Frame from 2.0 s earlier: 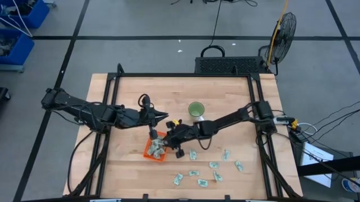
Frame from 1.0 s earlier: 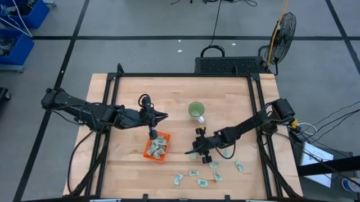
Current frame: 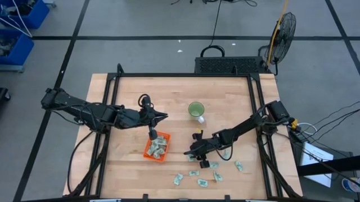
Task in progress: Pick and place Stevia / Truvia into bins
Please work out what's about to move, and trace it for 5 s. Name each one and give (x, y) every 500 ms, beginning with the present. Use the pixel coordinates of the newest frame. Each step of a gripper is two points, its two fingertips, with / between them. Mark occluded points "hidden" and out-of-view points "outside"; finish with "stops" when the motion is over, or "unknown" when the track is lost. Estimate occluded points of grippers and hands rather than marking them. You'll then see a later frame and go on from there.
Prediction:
green sweetener packet: (191, 157) (189, 152) (188, 150) (186, 148) (182, 146) (170, 142) (161, 140) stops
robot's left gripper: (168, 114)/(168, 116) (168, 114)/(168, 116) (168, 114)/(168, 116) (168, 114)/(168, 116) (168, 114)/(168, 116) (168, 114)/(169, 115) (169, 113)/(169, 115) (168, 114)/(169, 115) (170, 139)/(170, 141) (179, 165)/(179, 167) (183, 170)/(179, 176)
robot's right gripper: (192, 156)/(191, 152) (190, 150)/(190, 148) (188, 152)/(187, 147) (188, 148)/(186, 141) (182, 144)/(181, 143) (165, 133)/(165, 133) (161, 139)/(160, 136) (175, 161)/(171, 156) (183, 173)/(179, 169) (194, 153)/(192, 147) (200, 151)/(198, 146)

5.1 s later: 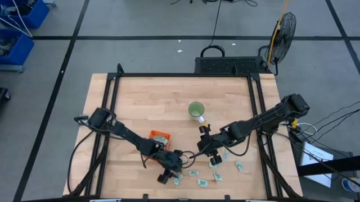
green sweetener packet: (178, 179) (178, 179) (178, 180) (179, 176) hidden hidden hidden hidden hidden hidden (157, 148)
green sweetener packet: (194, 173) (194, 173) (194, 173) (194, 173) (194, 173) (194, 173) (194, 173) (193, 174) (191, 167) (175, 137) (163, 143)
robot's left gripper: (181, 172)/(178, 179) (181, 174)/(179, 178) (180, 174)/(179, 177) (180, 174)/(180, 174) (167, 148)/(167, 148) (156, 140)/(156, 140) (161, 136)/(161, 140) (161, 135)/(161, 139) (162, 137)/(161, 142) (163, 127)/(162, 132) (160, 118)/(161, 123)
robot's right gripper: (200, 151)/(198, 146) (200, 151)/(199, 146) (201, 151)/(199, 146) (201, 151)/(199, 146) (200, 151)/(199, 146) (198, 165)/(196, 160) (199, 176)/(194, 169) (196, 174)/(193, 169) (190, 166)/(190, 165) (175, 136)/(175, 135) (164, 139)/(164, 138)

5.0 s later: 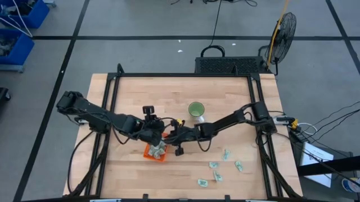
green sweetener packet: (226, 155) (226, 155) hidden hidden hidden hidden (179, 151) (168, 147) (162, 144) stops
robot's right gripper: (164, 139)/(164, 138) (166, 146)/(165, 141) (208, 160)/(206, 155) (226, 161)/(225, 156) (228, 156)/(227, 152) (215, 154)/(214, 153) (172, 155)/(172, 155) (159, 151)/(158, 148) (173, 148)/(171, 143) (211, 164)/(211, 158) (240, 163)/(243, 159)

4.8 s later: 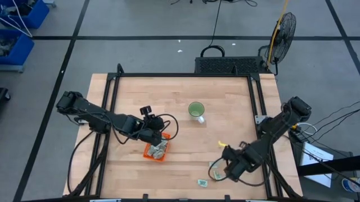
green sweetener packet: hidden hidden hidden hidden hidden (200, 150) (184, 147) (169, 144) (160, 143) stops
robot's right gripper: (234, 165)/(236, 161) (240, 167)/(244, 163) (238, 165)/(241, 162) (237, 163)/(239, 161) (231, 165)/(231, 165) (198, 149)/(198, 149) (175, 136)/(175, 136) (165, 139)/(165, 138) (167, 145)/(167, 141) (202, 161)/(201, 156) (212, 166)/(211, 160)

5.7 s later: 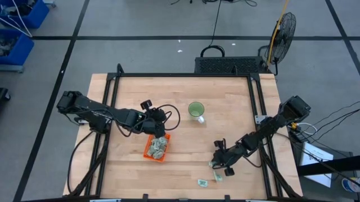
green sweetener packet: (213, 164) (200, 151) (178, 140) (161, 146) stops
green sweetener packet: (218, 176) (218, 176) (218, 176) (218, 176) (218, 176) hidden hidden hidden hidden hidden (167, 145)
robot's right gripper: (213, 166)/(212, 162) (197, 151)/(197, 151) (178, 139)/(178, 139) (160, 144)/(160, 142) (166, 149)/(165, 145) (199, 166)/(198, 162) (214, 177)/(215, 174) (216, 177)/(217, 175) (217, 176)/(217, 174) (198, 164)/(197, 164) (167, 144)/(167, 144)

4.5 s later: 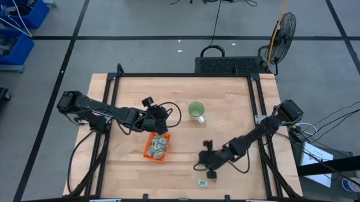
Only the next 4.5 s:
green sweetener packet: hidden (167, 145) (159, 154) stops
green sweetener packet: (202, 183) (202, 183) (202, 183) (202, 183) (202, 183) (202, 183) (202, 183) (203, 183) (203, 182) (187, 162)
robot's left gripper: (164, 108)/(166, 112) (163, 105)/(166, 110) (163, 105)/(165, 110) (162, 105)/(164, 110) (162, 105)/(164, 110) (162, 105)/(165, 110) (162, 105)/(165, 110) (162, 105)/(165, 110) (162, 104)/(165, 108) (161, 101)/(164, 105)
robot's right gripper: (198, 164)/(197, 164) (167, 144)/(167, 144) (158, 156)/(158, 155) (159, 156)/(159, 151) (183, 163)/(182, 159) (205, 182)/(204, 178) (201, 185)/(199, 178) (202, 183)/(200, 177) (200, 178)/(199, 175) (185, 163)/(185, 162)

